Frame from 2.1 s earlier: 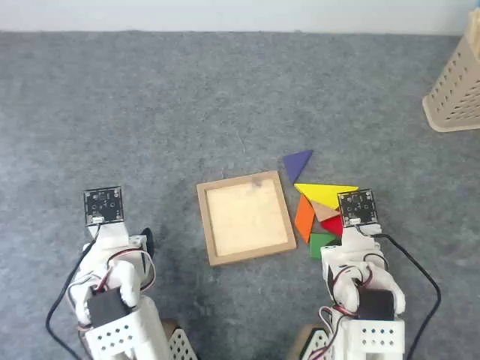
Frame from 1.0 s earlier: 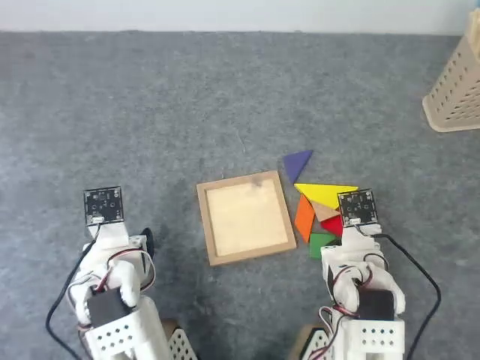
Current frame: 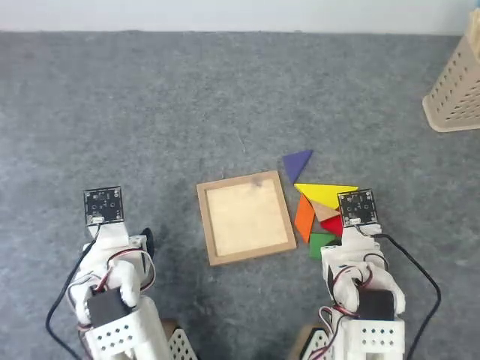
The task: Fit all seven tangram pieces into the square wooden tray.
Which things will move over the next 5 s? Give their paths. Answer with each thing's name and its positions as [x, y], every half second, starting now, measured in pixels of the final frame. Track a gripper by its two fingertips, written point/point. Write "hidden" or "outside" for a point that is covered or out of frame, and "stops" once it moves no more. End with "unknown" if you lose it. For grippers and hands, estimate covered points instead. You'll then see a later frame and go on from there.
right gripper: [347, 249]/[355, 248] [347, 249]/[355, 248] [356, 249]/[364, 249] [389, 246]/[397, 247] [370, 234]/[379, 233] [351, 221]/[362, 218] [331, 208]/[345, 203] [336, 208]/[359, 202] [329, 215]/[352, 209] [326, 212]/[351, 208] [327, 211]/[351, 208]

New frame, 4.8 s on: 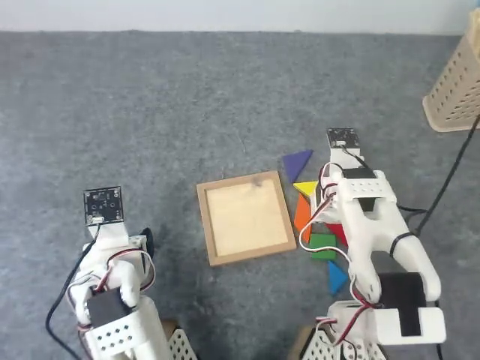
large red triangle: [349, 223] [349, 221] [357, 211] [356, 204] [356, 204] [355, 203] [355, 201] [358, 200] [355, 208] stops
small tan triangle: [322, 209] [321, 208] [321, 207] [322, 215] [323, 226] stops
right gripper: [324, 211]/[351, 208] [330, 212]/[351, 209] [343, 200]/[362, 199] [285, 185]/[306, 177] [336, 173]/[365, 174] [332, 183]/[363, 185] [331, 188]/[363, 192] [335, 185]/[367, 191] [342, 194]/[368, 197] [343, 190]/[368, 192] [328, 198]/[347, 195]

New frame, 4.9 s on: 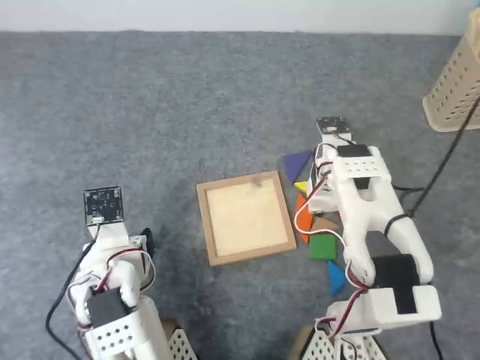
large red triangle: [355, 209] [356, 205] [357, 202] [355, 187] [361, 178] [369, 175] [380, 179] [379, 181] [371, 182] [371, 183] [376, 184]
right gripper: [327, 198]/[346, 195] [338, 201]/[354, 198] [348, 205]/[363, 202] [347, 197]/[362, 194] [357, 192]/[372, 189] [366, 191]/[381, 189] [374, 191]/[390, 192] [375, 192]/[394, 195] [368, 189]/[390, 193] [352, 171]/[377, 173] [346, 173]/[373, 173]

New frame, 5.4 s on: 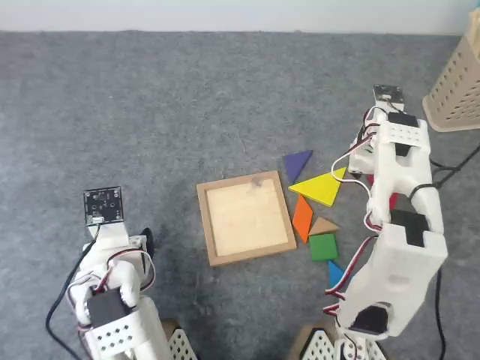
large red triangle: [383, 184] [387, 185] [385, 184] [371, 182] [374, 184] [377, 185] [379, 186] [380, 186] [379, 184] [378, 183] [377, 180]
right gripper: [355, 176]/[383, 177] [368, 173]/[394, 178] [368, 173]/[393, 177] [365, 173]/[389, 175] [362, 174]/[387, 176] [359, 175]/[385, 177] [362, 177]/[388, 180] [365, 179]/[390, 183] [356, 177]/[384, 182] [352, 178]/[382, 184] [352, 176]/[382, 186]

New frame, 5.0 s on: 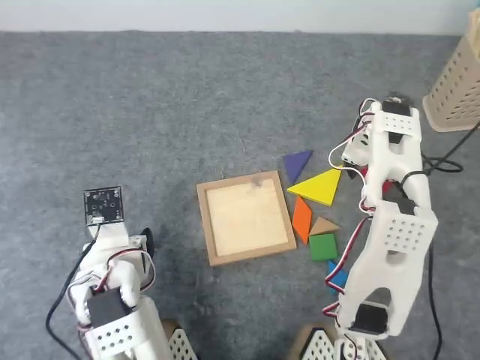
large red triangle: [377, 180] [378, 180] [380, 180] [381, 180] [384, 180] [378, 179] [336, 180] [274, 189] [249, 195] [244, 191] [244, 193]
right gripper: [352, 176]/[382, 186] [352, 176]/[383, 186] [358, 172]/[388, 185] [361, 169]/[392, 184] [363, 169]/[393, 183] [358, 168]/[387, 178] [320, 175]/[345, 173] [266, 198]/[278, 178] [247, 212]/[246, 184] [248, 206]/[248, 178] [261, 193]/[275, 172]

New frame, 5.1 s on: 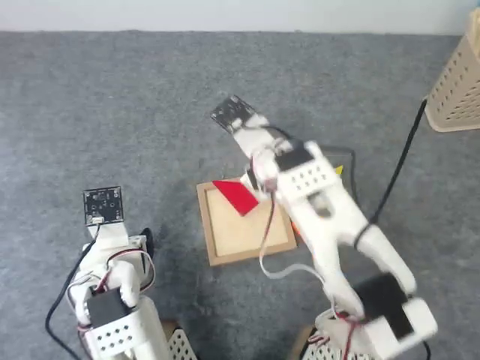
large red triangle: [244, 193] [244, 193] [242, 208] [244, 210] [244, 210] [244, 202] [244, 196] stops
right gripper: [263, 191]/[281, 170] [263, 198]/[277, 184] [259, 205]/[271, 193] [269, 208]/[279, 197] [260, 219]/[270, 209] [258, 207]/[268, 198] [265, 197]/[276, 189] [285, 188]/[301, 186] [305, 179]/[326, 184] [309, 180]/[334, 187] [310, 184]/[338, 191]

